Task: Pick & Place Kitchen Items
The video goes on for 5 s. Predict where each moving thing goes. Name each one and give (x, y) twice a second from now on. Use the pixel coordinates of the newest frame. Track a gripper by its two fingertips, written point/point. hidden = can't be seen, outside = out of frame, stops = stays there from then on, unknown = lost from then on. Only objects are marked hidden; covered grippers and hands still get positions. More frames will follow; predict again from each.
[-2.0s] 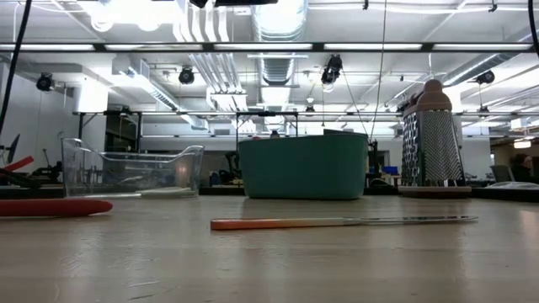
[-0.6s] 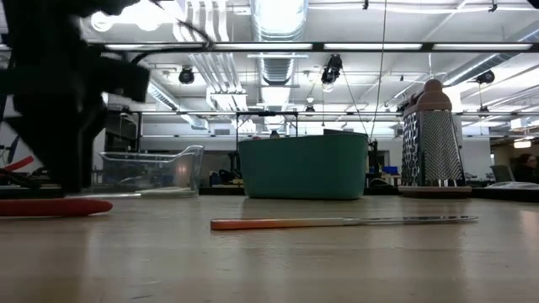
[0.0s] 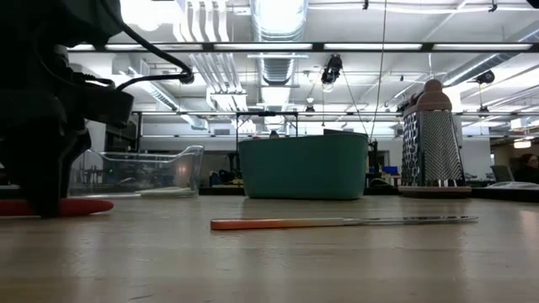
red spatula: (46, 207) (74, 189) (172, 106) (271, 71) (313, 117) (310, 141) (314, 141) stops
robot's left gripper: (53, 216)/(46, 219) (127, 179)/(125, 180) (230, 76)/(231, 77) (297, 48)/(296, 53) (338, 94)/(338, 100) (330, 107)/(330, 114) (312, 105)/(312, 114) (296, 77)/(295, 70) (283, 111)/(281, 103) (248, 169)/(242, 163) (248, 210)/(242, 209)
robot's right gripper: outside outside outside outside/(445, 1) outside outside outside outside outside/(445, 5) (447, 7)/(444, 15) (445, 9)/(444, 12)

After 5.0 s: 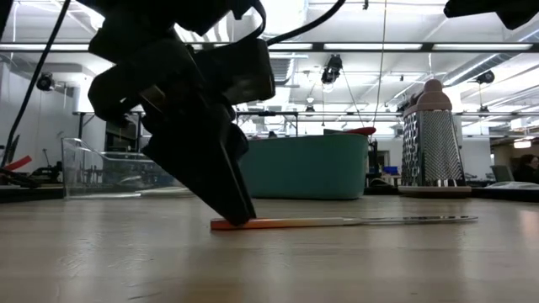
robot's left gripper: (248, 210)/(242, 209) (213, 275)/(211, 277) (228, 238)/(227, 238) (263, 183)/(263, 183) (279, 169)/(279, 169) (286, 162)/(286, 161) (287, 160)/(287, 160) (287, 160)/(287, 160) (287, 160)/(287, 160) (302, 143)/(302, 142) (268, 174)/(264, 170)
robot's right gripper: (445, 9)/(444, 12) (444, 7)/(442, 12) (438, 7)/(437, 12) (428, 14)/(428, 15) (428, 15)/(428, 15) (428, 14)/(428, 15) (428, 16)/(428, 16) (428, 15)/(428, 16) (428, 15)/(428, 16) (429, 17)/(428, 18) (379, 36)/(379, 37)

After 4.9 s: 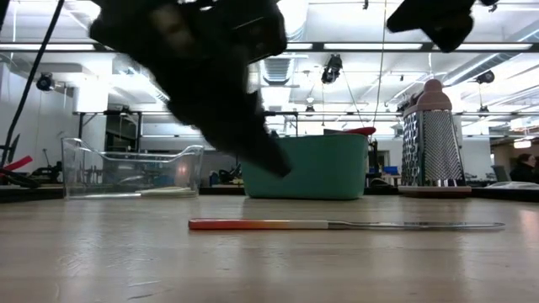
table knife with orange handle: (344, 225) (344, 225) (339, 222) (333, 219) (328, 216) (337, 217) (318, 214) (303, 215) (244, 223) (185, 232) (146, 244)
robot's left gripper: (286, 155)/(284, 149) (245, 225)/(239, 229) (241, 254)/(241, 255) (240, 255)/(240, 255) (242, 247)/(242, 248) (258, 224)/(259, 224) (265, 166)/(265, 166) (248, 183)/(248, 183) (208, 220)/(207, 220) (149, 239)/(144, 236) outside
robot's right gripper: (389, 26)/(389, 27) (334, 43)/(334, 44) (355, 110)/(354, 111) (398, 170)/(392, 170) (417, 225)/(400, 217) (406, 234)/(396, 228) (391, 231)/(391, 230) (362, 209)/(362, 209) (353, 201)/(353, 201) (289, 176)/(289, 176) (288, 175)/(288, 175)

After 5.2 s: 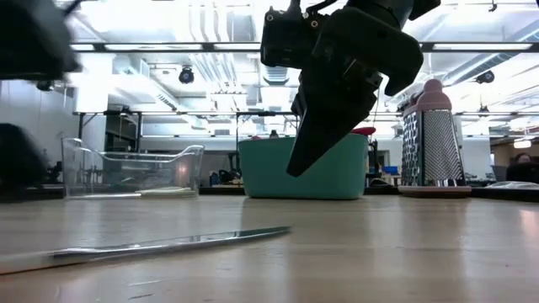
table knife with orange handle: (135, 249) (99, 250) (65, 247) (32, 241) (24, 239) (21, 238) (21, 238) (21, 238) (27, 236) (33, 234) (64, 246)
robot's right gripper: (288, 175)/(288, 175) (288, 175)/(288, 175) (288, 175)/(288, 175) (288, 175)/(288, 175) (288, 175)/(288, 175) (289, 175)/(289, 175) (289, 175)/(289, 175) (289, 175)/(289, 175) (287, 174)/(287, 174) (283, 171)/(283, 172) (275, 167)/(275, 167)

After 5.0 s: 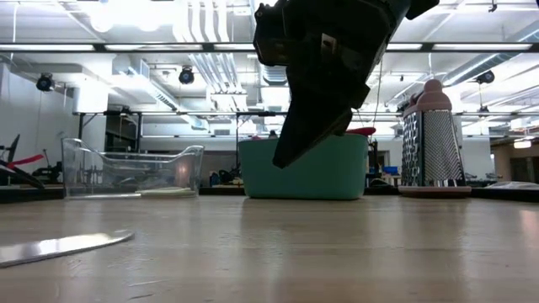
table knife with orange handle: (64, 246) (78, 247) (78, 247) (79, 245) (80, 244) (45, 233) (31, 237) stops
robot's right gripper: (275, 167)/(275, 167) (272, 165)/(272, 165) (271, 164)/(271, 165) (271, 164)/(271, 165) (271, 164)/(271, 164) (270, 164)/(271, 164) (270, 164)/(271, 164) (270, 164)/(271, 164) (266, 161)/(266, 161) (264, 159)/(264, 160) (262, 159)/(262, 159)

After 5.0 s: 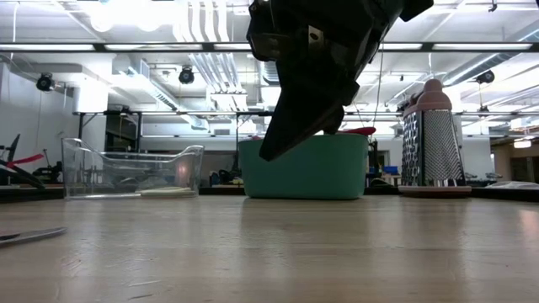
table knife with orange handle: (31, 236) (31, 236) (28, 234) (26, 232) (22, 231) hidden hidden hidden hidden (141, 68) (138, 122)
robot's left gripper: outside outside outside outside outside outside outside outside outside (201, 30)/(201, 30) (191, 95)/(192, 95)

